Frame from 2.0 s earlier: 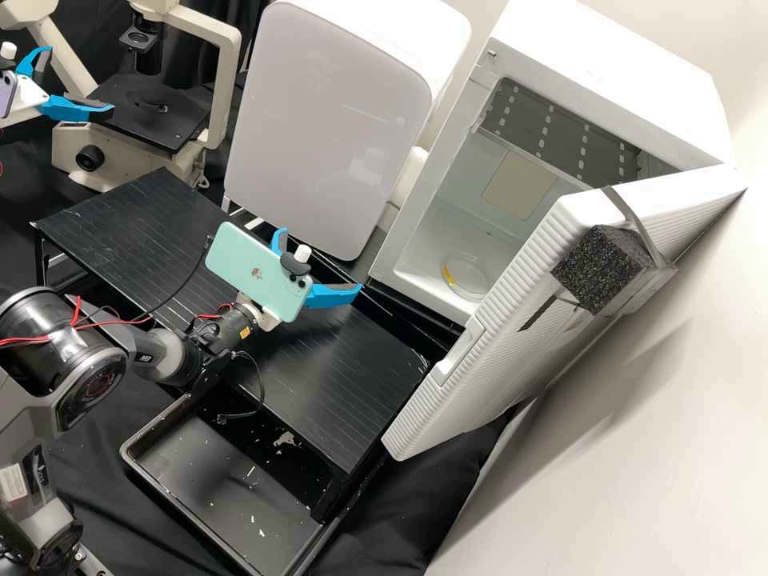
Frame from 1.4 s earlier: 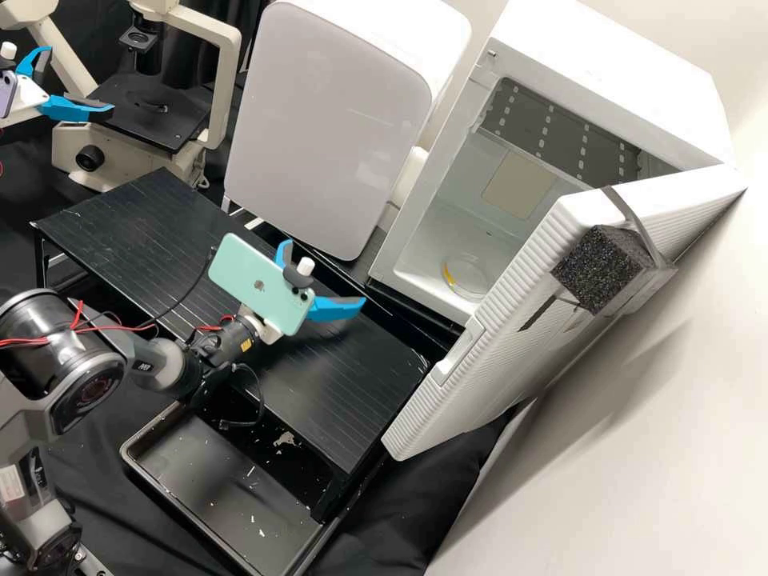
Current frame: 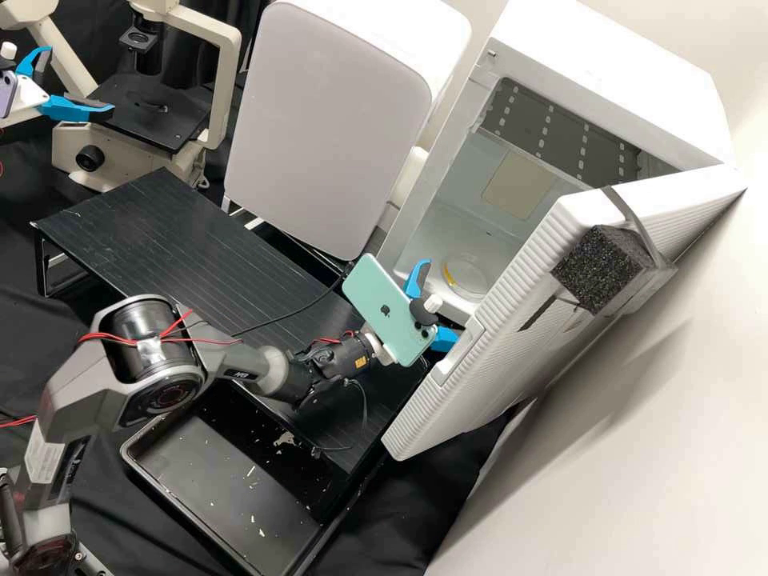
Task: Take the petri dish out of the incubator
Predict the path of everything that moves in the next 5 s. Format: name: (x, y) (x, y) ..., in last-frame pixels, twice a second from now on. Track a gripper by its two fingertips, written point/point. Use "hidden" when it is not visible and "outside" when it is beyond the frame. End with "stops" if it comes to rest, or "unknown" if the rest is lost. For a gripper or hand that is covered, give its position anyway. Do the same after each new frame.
right gripper: (430, 260)/(479, 337) (428, 247)/(484, 318) (433, 238)/(492, 306) (434, 232)/(492, 295) (442, 234)/(494, 288) (448, 235)/(493, 278) (446, 235)/(491, 276) (445, 237)/(491, 278) (450, 243)/(498, 286) (456, 249)/(501, 297) (459, 250)/(503, 300)

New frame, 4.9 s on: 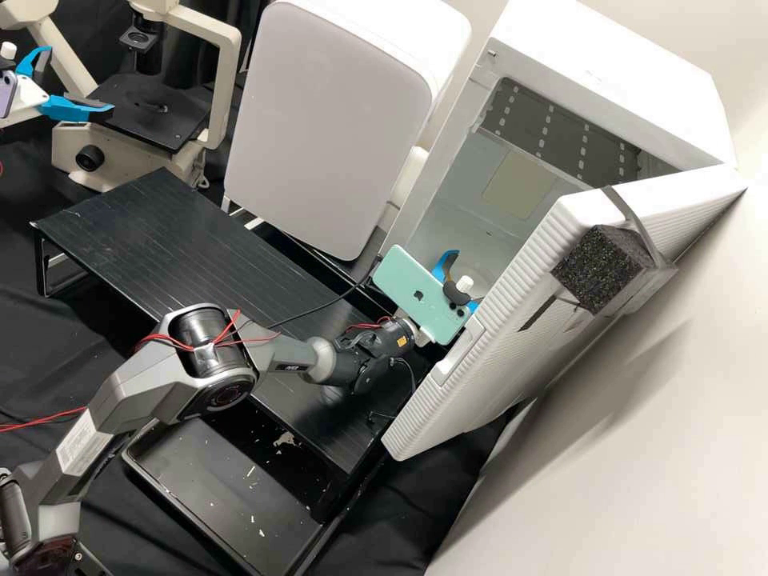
right gripper: (458, 251)/(503, 300) (462, 247)/(505, 298) (466, 244)/(508, 296) (463, 247)/(506, 299) (462, 250)/(505, 301) (459, 250)/(504, 303) (451, 250)/(500, 306) stops

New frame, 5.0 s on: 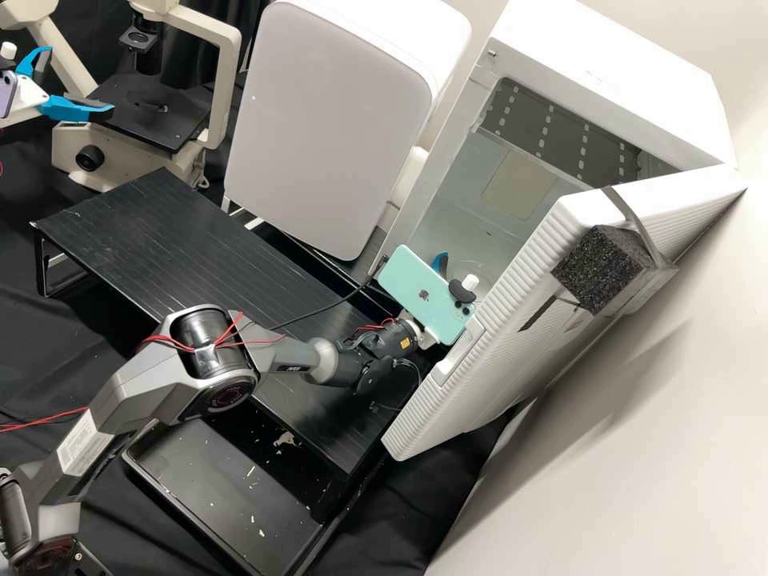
clear petri dish: (467, 282) (467, 282) (468, 282) (470, 284) (471, 284) (468, 286) (450, 282) (393, 271) (335, 276) (277, 281) (230, 286)
right gripper: (446, 252)/(498, 314) (448, 249)/(500, 310) (452, 250)/(500, 306) (458, 253)/(501, 302) (461, 252)/(503, 300) (458, 252)/(500, 302) (437, 251)/(483, 303) (372, 237)/(429, 291) (311, 244)/(373, 291) (249, 252)/(317, 290) (200, 259)/(273, 290)

